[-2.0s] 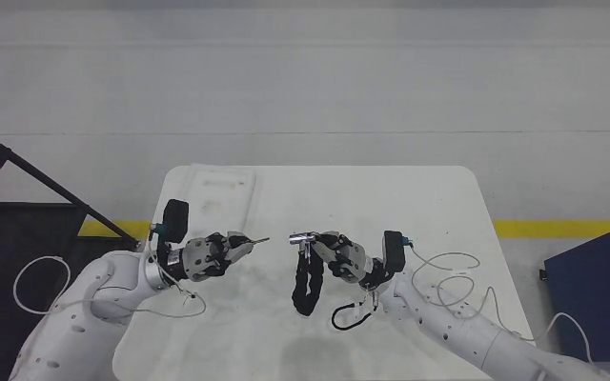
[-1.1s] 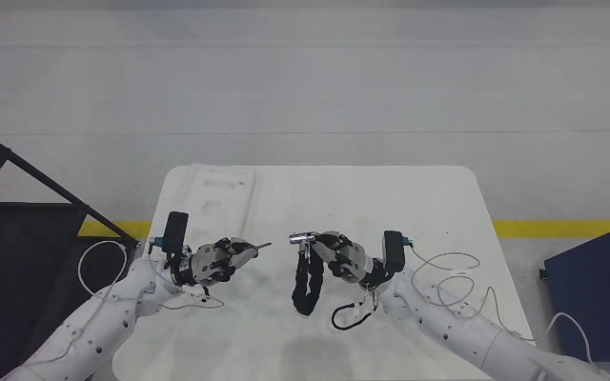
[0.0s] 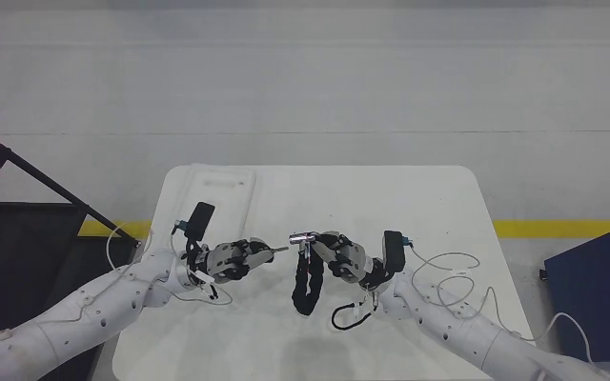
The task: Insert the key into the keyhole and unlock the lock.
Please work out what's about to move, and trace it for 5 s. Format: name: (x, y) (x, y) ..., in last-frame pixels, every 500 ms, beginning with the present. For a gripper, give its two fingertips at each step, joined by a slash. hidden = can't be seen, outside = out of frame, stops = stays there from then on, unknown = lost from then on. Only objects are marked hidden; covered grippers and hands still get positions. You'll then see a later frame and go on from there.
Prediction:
silver key: (275, 251) (275, 247) (276, 245) (278, 243) (279, 240) (280, 239) (281, 241) (278, 244) (274, 244) (274, 251) (274, 251)
robot's right gripper: (313, 242)/(313, 241) (313, 242)/(313, 241) (313, 242)/(313, 241) (313, 242)/(313, 241) (313, 242)/(313, 241) (313, 242)/(313, 241) (313, 242)/(313, 241) (313, 242)/(313, 241) (308, 247)/(309, 246) (311, 255)/(311, 254) (311, 255)/(311, 254)

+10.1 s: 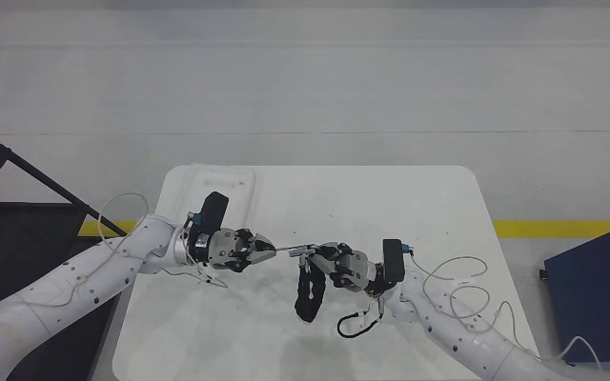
silver key: (279, 250) (281, 250) (276, 251) (276, 253) (279, 253) (283, 251) (283, 248) (286, 244) (296, 240) (296, 239) (300, 245)
robot's left gripper: (278, 253)/(278, 254) (282, 256)/(281, 257) (275, 253)/(275, 253) (277, 258)/(277, 258) (279, 257)/(279, 257) (281, 255)/(281, 256) (286, 253)/(286, 254) (281, 247)/(281, 248) (296, 242)/(296, 243) (293, 230)/(293, 230) (298, 246)/(298, 246)

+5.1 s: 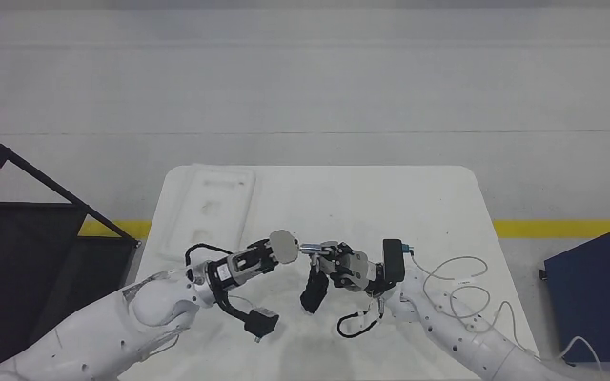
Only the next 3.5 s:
silver key: (301, 248) (311, 256) (310, 257) (308, 234) (327, 214) (312, 225) (306, 220) (302, 217)
black-sleeved chain lock with silver cylinder: (315, 277) (319, 288) (320, 303) (323, 292) stops
robot's right gripper: (311, 255)/(311, 254) (311, 255)/(311, 254) (311, 255)/(311, 254) (322, 231)/(322, 230) (334, 213)/(334, 213) (323, 227)/(323, 227) (311, 238)/(333, 212) (319, 232)/(351, 194)

